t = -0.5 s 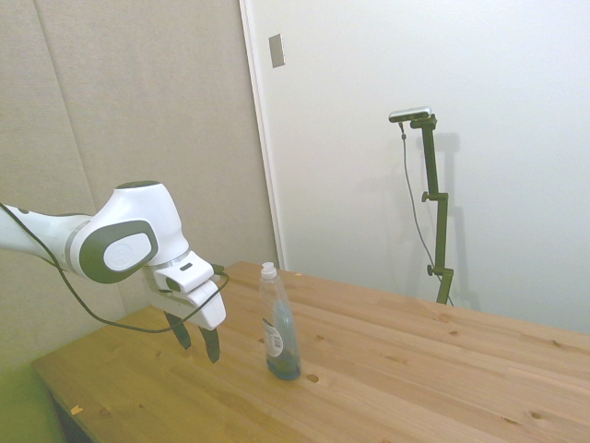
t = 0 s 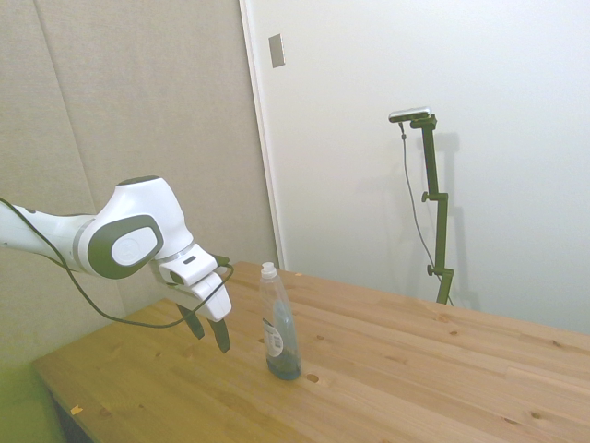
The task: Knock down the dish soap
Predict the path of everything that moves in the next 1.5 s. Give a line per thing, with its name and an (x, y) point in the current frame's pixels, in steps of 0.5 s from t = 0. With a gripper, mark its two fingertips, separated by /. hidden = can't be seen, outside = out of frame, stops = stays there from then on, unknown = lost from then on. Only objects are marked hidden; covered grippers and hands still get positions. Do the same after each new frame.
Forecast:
clear dish soap bottle: (279, 329) (279, 329) (279, 329) (300, 321)
gripper: (224, 344)/(201, 332) (242, 335)/(228, 325) (257, 330)/(249, 325) (291, 306)/(291, 306)

